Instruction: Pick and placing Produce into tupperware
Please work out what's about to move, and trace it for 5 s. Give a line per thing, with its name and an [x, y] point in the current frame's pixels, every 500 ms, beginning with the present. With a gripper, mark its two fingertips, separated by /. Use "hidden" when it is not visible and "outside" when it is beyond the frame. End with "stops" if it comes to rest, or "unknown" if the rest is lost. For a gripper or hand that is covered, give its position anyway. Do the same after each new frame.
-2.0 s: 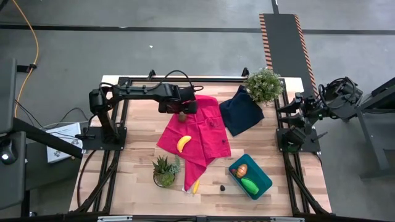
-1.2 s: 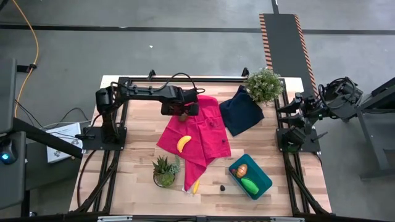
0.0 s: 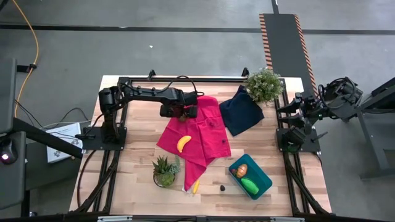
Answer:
brown kiwi: [182, 117] [182, 117] [182, 117] [182, 117] [182, 117] [182, 117] [183, 117] [183, 117] [183, 117] [187, 116] [193, 107]
robot's left gripper: [175, 116]/[186, 117] [177, 116]/[185, 116] [178, 115]/[186, 116] [178, 116]/[186, 116] [179, 115]/[187, 116] [178, 115]/[188, 116] [178, 116]/[187, 117] [178, 116]/[187, 117] [179, 117]/[187, 118] [183, 116]/[191, 117] [190, 106]/[199, 108]

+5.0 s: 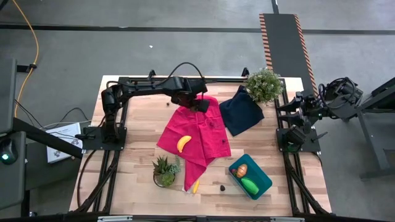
brown kiwi: [193, 107] [192, 104] [189, 101] [186, 97] [185, 101] [185, 105] [187, 110] [189, 113] [192, 114] [193, 114] [195, 116]
robot's left gripper: [190, 106]/[199, 108] [190, 103]/[198, 107] [189, 101]/[196, 105] [185, 96]/[192, 101] [180, 99]/[186, 107] [177, 104]/[182, 113] [176, 103]/[181, 112] [189, 108]/[190, 119] [191, 108]/[193, 120] [192, 109]/[193, 121] [194, 111]/[195, 123]
robot's right gripper: [277, 118]/[276, 110] [277, 114]/[276, 107] [273, 112]/[274, 105] [266, 117]/[267, 112] [254, 122]/[256, 119] [246, 121]/[249, 119] [245, 122]/[247, 122] [236, 127]/[237, 128] [221, 130]/[221, 134] [219, 128]/[221, 132] [219, 123]/[220, 128]

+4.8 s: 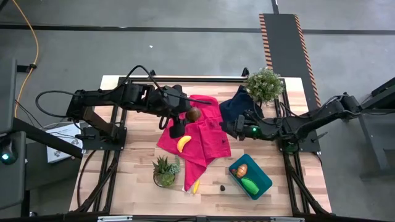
brown kiwi: [193, 115] [197, 117] [199, 117] [203, 118] [209, 117] [212, 114] [218, 118] [218, 118] [221, 120] stops
robot's left gripper: [193, 109]/[194, 121] [198, 112]/[199, 124] [200, 111]/[200, 123] [203, 113]/[205, 124] [209, 113]/[210, 124] [212, 111]/[214, 122] [218, 116]/[219, 126] [218, 116]/[220, 126] [221, 117]/[222, 127] stops
robot's right gripper: [219, 124]/[221, 129] [218, 120]/[217, 126] [218, 119]/[217, 124] [219, 122]/[218, 118] [221, 123]/[220, 113] stops

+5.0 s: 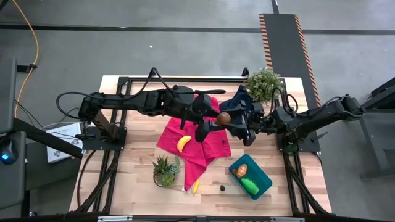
brown kiwi: [223, 120] [223, 120] [226, 121] [227, 121] [227, 121] [227, 121] [226, 121] [226, 121] [226, 121] [228, 119] [239, 112]
robot's left gripper: [223, 117]/[224, 127] [223, 117]/[224, 127] [226, 120]/[228, 130] [227, 119]/[229, 129] [227, 119]/[229, 129] [227, 119]/[229, 129] [227, 119]/[228, 131] [223, 121]/[224, 135] [216, 123]/[218, 135] [203, 99]/[205, 110] [185, 89]/[188, 99]
robot's right gripper: [223, 124]/[221, 112] [224, 123]/[221, 112] [224, 124]/[221, 112] [224, 124]/[221, 112] [224, 123]/[221, 113] [224, 122]/[222, 113] [223, 122]/[222, 113] [224, 122]/[222, 113] [224, 122]/[222, 113] [225, 121]/[223, 112] [235, 110]/[232, 101]

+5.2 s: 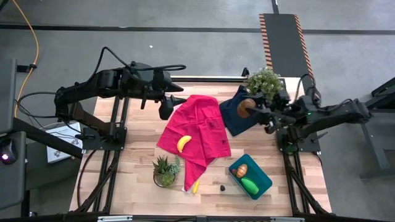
brown kiwi: [246, 108] [259, 114] [257, 123] [254, 131] [252, 143] [249, 158] [249, 169] [252, 177] [257, 180] stops
robot's left gripper: [183, 91]/[186, 100] [176, 87]/[180, 97] [165, 81]/[169, 89] [162, 81]/[166, 90] [159, 83]/[164, 92] [158, 85]/[162, 94] [153, 85]/[156, 95] [149, 84]/[152, 94] stops
robot's right gripper: [245, 107]/[242, 99] [258, 114]/[253, 106] [257, 121]/[253, 113] [250, 131]/[249, 124] [246, 146]/[247, 140] [243, 163]/[246, 156] [242, 170]/[246, 164] [246, 179]/[252, 173] [250, 183]/[257, 177] [253, 181]/[259, 176] [252, 181]/[260, 175]

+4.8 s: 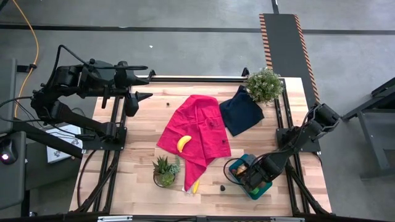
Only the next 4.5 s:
robot's left gripper: [149, 84]/[152, 94] [149, 84]/[152, 95] [139, 88]/[142, 98] [140, 95]/[144, 103] [150, 108]/[155, 115] [156, 103]/[160, 108] [156, 99]/[160, 104] [160, 97]/[165, 103] [159, 95]/[163, 100] [163, 99]/[167, 102]
robot's right gripper: [252, 181]/[259, 175] [252, 181]/[260, 175] [241, 174]/[249, 168] [228, 162]/[234, 156] [224, 157]/[230, 151] [222, 155]/[228, 149] [221, 154]/[227, 149] [219, 151]/[226, 146] [219, 150]/[225, 144] [228, 142]/[234, 135]

